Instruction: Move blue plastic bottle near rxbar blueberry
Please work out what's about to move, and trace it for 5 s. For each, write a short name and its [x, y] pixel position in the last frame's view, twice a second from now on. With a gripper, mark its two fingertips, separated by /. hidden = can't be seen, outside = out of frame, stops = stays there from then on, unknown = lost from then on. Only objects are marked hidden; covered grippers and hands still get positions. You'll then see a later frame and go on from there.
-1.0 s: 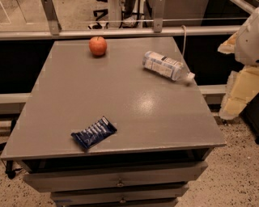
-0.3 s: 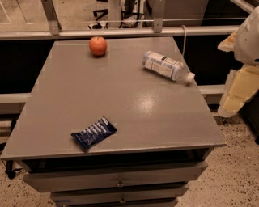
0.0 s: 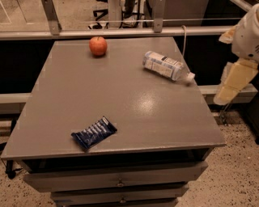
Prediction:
clear plastic bottle with blue and white label: [167, 67] [167, 67] [167, 67] [167, 67] [167, 67] [166, 67] [162, 69] [154, 75] [145, 83] [133, 93] [121, 104]
robot gripper: [217, 102]/[220, 39] [203, 81]/[217, 29] [188, 75]/[205, 34] [176, 75]/[193, 43] [170, 78]/[187, 49] [168, 76]/[177, 57] [164, 77]/[170, 62] [158, 82]/[161, 66] [150, 91]/[151, 73] [139, 102]/[138, 82] [128, 113]/[126, 92]

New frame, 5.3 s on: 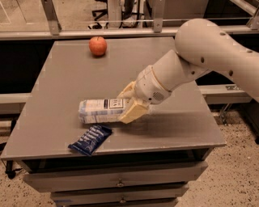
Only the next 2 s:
clear plastic bottle with blue and white label: [113, 110] [110, 111] [108, 111] [109, 109] [110, 108]
robot gripper: [121, 120]/[117, 98] [118, 121]/[115, 99] [115, 125]/[114, 99] [125, 135]/[119, 88] [137, 131]/[131, 78]

